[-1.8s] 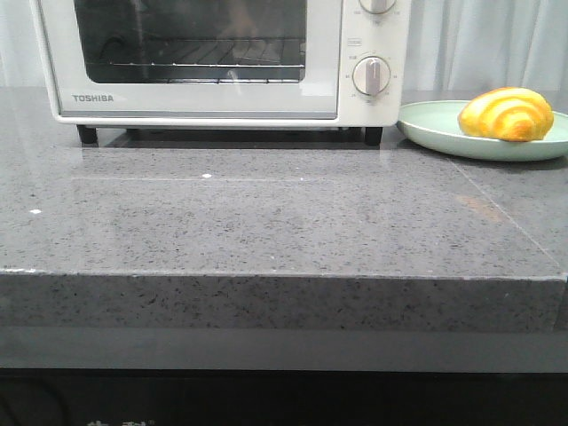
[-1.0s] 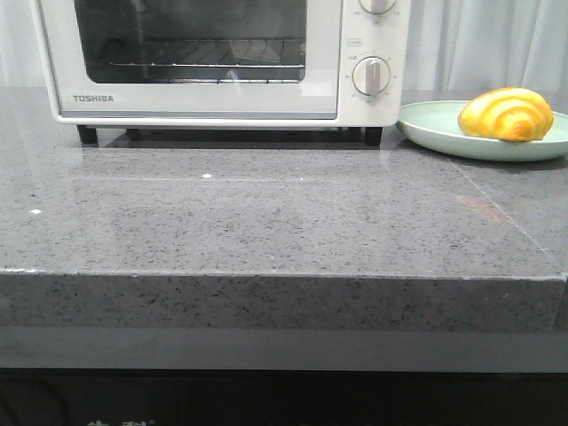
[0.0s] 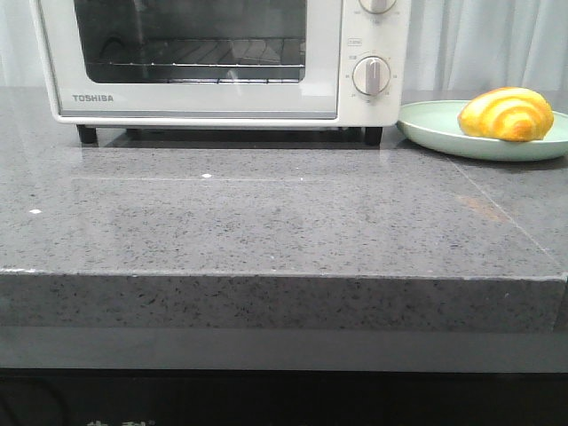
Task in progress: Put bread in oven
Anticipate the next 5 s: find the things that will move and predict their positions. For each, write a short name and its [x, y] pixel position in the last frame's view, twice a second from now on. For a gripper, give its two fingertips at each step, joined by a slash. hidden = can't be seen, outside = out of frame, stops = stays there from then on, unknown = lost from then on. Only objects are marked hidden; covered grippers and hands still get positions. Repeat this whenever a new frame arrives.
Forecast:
oven door with glass window: [193, 51] [193, 51] [193, 51] [193, 51] [190, 65] [185, 97] [179, 130] [176, 149] stops
robot's left gripper: outside outside outside outside outside outside [114, 102]/[114, 102] outside outside stops
robot's right gripper: outside outside outside outside outside outside outside outside outside outside [514, 51]/outside

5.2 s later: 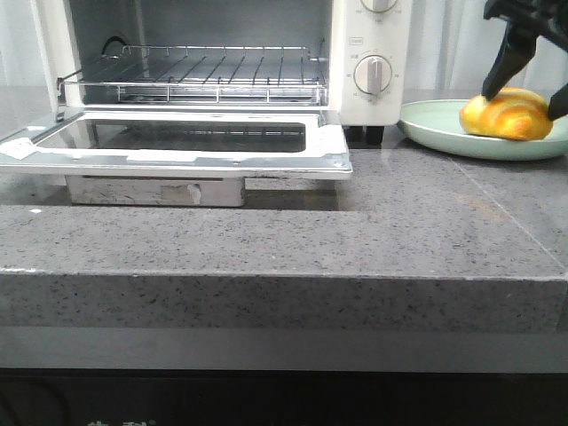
golden croissant bread: [507, 114] [503, 109] [496, 79] [473, 28] [344, 19] [254, 33] [242, 43] [234, 52] stops
robot's right gripper: [496, 86]/[550, 107] [500, 99]/[536, 113] outside outside outside [222, 6]/[255, 27] [215, 10]/[257, 36] outside/[263, 30] outside outside outside

